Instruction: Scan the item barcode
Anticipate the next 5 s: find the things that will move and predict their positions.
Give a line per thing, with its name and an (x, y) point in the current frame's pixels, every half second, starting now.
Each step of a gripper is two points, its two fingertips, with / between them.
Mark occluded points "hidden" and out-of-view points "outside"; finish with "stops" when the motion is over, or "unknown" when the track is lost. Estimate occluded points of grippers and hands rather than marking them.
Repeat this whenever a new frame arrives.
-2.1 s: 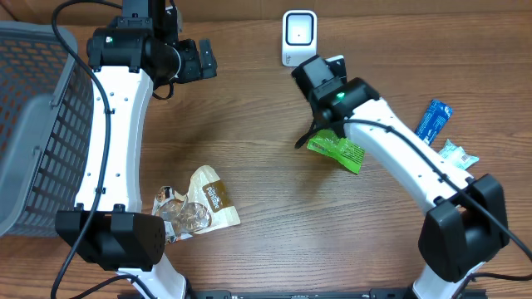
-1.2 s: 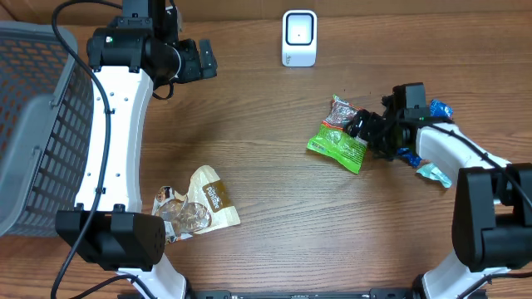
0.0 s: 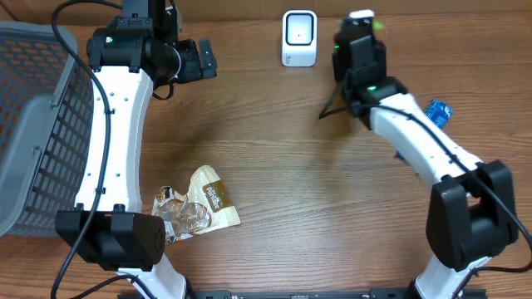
green snack bag: (362, 37) (350, 30) (339, 23) (325, 33) (323, 33) (318, 34) (376, 54) (480, 133) (465, 141) (450, 148) (441, 153)
blue snack bar: (425, 133) (425, 133) (425, 133) (425, 133) (425, 133) (425, 133) (425, 133) (425, 133) (422, 129) (418, 125) (416, 123)
robot's right gripper: (361, 44)/(361, 44) (353, 16)/(353, 16) (331, 20)/(331, 20) (318, 33)/(318, 33) (318, 29)/(318, 29) (310, 29)/(310, 29) (403, 56)/(403, 56) (503, 120)/(503, 120) (474, 130)/(478, 134) (453, 100)/(470, 119) (316, 118)/(338, 120)

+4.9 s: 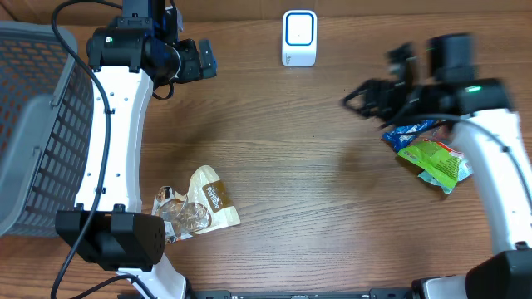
cream and brown pouch: (196, 207) (196, 207) (196, 207) (191, 211) (240, 167) (274, 171) (280, 175) (281, 175) (279, 174) (290, 139) (308, 84)
robot's left gripper: (170, 75)/(212, 65) (170, 75)/(212, 65) (160, 80)/(201, 65) (107, 89)/(143, 60) stops
robot's right gripper: (340, 105)/(361, 110) (248, 160)/(267, 156) (218, 186)/(238, 173) (211, 193)/(214, 191) (261, 157)/(261, 157) (307, 176)/(320, 175) (288, 128)/(318, 110) (278, 168)/(298, 147) (283, 177)/(283, 176) (295, 137)/(295, 137) (309, 97)/(309, 97)

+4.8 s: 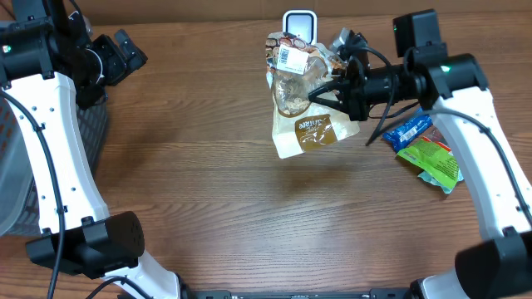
cream and brown pouch: (308, 96) (308, 66) (308, 29) (331, 17) (325, 15) (326, 21) (328, 26) (324, 23) (318, 17) (335, 26) (373, 61)
robot's right gripper: (310, 98)/(310, 98) (310, 94)/(310, 94) (322, 27)/(322, 27) (340, 14)/(340, 14) (326, 17)/(326, 17) (344, 22)/(344, 22) (340, 24)/(340, 24) (334, 27)/(334, 27) (340, 10)/(340, 10) (316, 24)/(316, 24) (443, 53)/(443, 53)

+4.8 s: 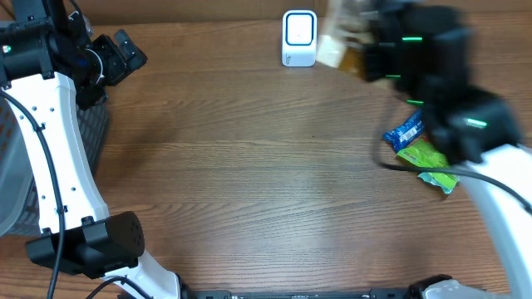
cream and brown pouch: (353, 37) (402, 96) (431, 129) stops
robot's left gripper: (107, 89)/(143, 60) (107, 89)/(143, 60) (107, 89)/(143, 60) (107, 89)/(143, 60) (107, 89)/(143, 60) (107, 89)/(143, 60) (107, 89)/(143, 60) (107, 89)/(143, 60) (107, 89)/(143, 60) (107, 89)/(143, 60) (109, 75)/(151, 58)
robot's right gripper: (380, 27)/(380, 27) (466, 98)/(466, 98) (440, 124)/(453, 134) (442, 87)/(469, 104) (421, 114)/(471, 128) (456, 105)/(515, 119) (419, 146)/(466, 150) (401, 166)/(443, 167) stops

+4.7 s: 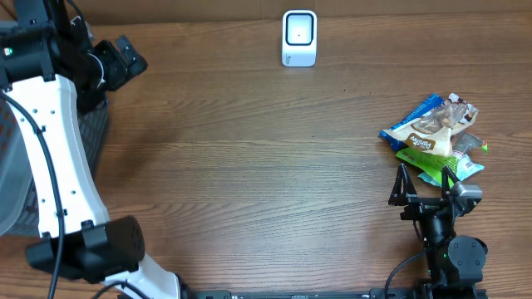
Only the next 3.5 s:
robot's left gripper: (107, 95)/(144, 66) (124, 101)/(174, 102) (133, 166)/(181, 165) (144, 174)/(190, 176) stops

